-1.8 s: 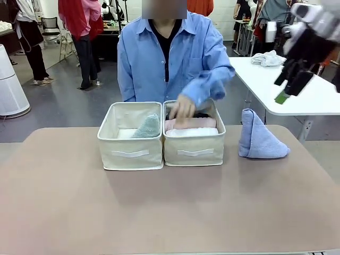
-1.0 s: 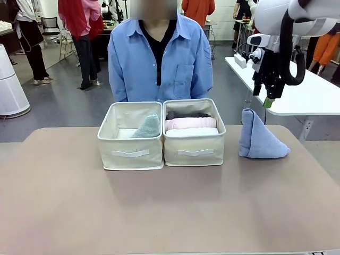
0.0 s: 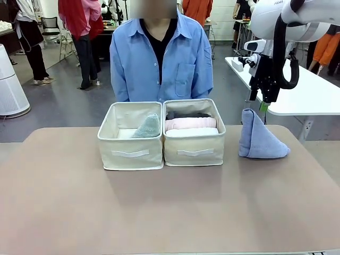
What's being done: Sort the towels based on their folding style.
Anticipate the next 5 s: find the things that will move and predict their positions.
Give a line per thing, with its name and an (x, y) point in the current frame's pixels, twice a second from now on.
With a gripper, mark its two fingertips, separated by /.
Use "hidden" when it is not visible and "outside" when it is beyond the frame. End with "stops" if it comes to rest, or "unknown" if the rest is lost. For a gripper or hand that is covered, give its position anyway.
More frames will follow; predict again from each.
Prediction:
blue triangle-folded towel: (260, 138) (260, 138) (260, 138) (260, 138) (260, 138) (268, 126) (279, 110) (283, 96) (257, 89) (206, 79) (167, 81)
robot's right gripper: (252, 101)/(262, 112) (249, 110)/(258, 119) (245, 115)/(254, 122) (244, 125)/(249, 128) (247, 127)/(248, 127) (248, 123)/(250, 125) (266, 95)/(269, 96) (276, 80)/(278, 82) (272, 80)/(274, 81) (188, 49)/(188, 51) (156, 61)/(156, 62)

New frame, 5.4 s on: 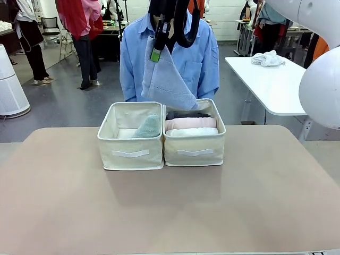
blue triangle-folded towel: (165, 80) (153, 83) (142, 87) (137, 95) (132, 103) (128, 111) (128, 118) (128, 124) (128, 124) (127, 128) (127, 132)
robot's right gripper: (154, 60)/(154, 61) (153, 62)/(153, 63) (132, 60)/(132, 63) (123, 58)/(123, 60) (121, 76)/(121, 79) (121, 95)/(121, 97) (122, 106)/(122, 108) (122, 112)/(122, 113) (122, 111)/(122, 113) (120, 115)/(120, 117) (119, 121)/(119, 123)

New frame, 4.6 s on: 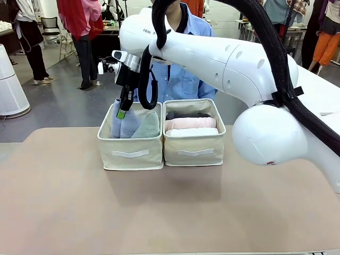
robot's right gripper: (120, 116)/(120, 118) (118, 124)/(118, 126) (118, 126)/(118, 131) (118, 125)/(118, 132) (117, 123)/(119, 131) (115, 117)/(117, 126) (114, 107)/(116, 117) (116, 102)/(118, 112) (138, 96)/(135, 104) (186, 100)/(174, 108) (238, 101)/(218, 112)

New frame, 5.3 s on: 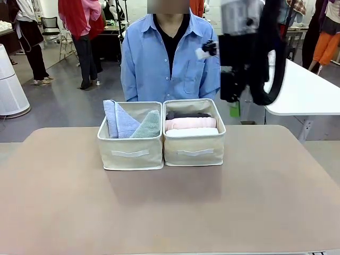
robot's right gripper: (259, 105)/(237, 118) (262, 112)/(242, 129) (266, 113)/(247, 129) (266, 110)/(250, 126) (266, 110)/(250, 126) (265, 108)/(253, 124) (265, 110)/(250, 125) (264, 100)/(256, 115) (308, 65)/(319, 78) (331, 78)/outside (330, 68)/outside

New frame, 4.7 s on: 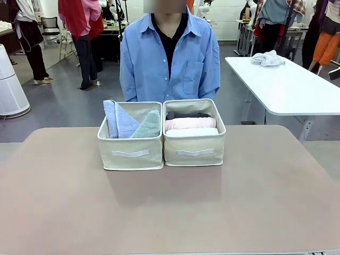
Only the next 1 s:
robot's right gripper: (331, 77)/outside (330, 69)/outside (331, 70)/outside

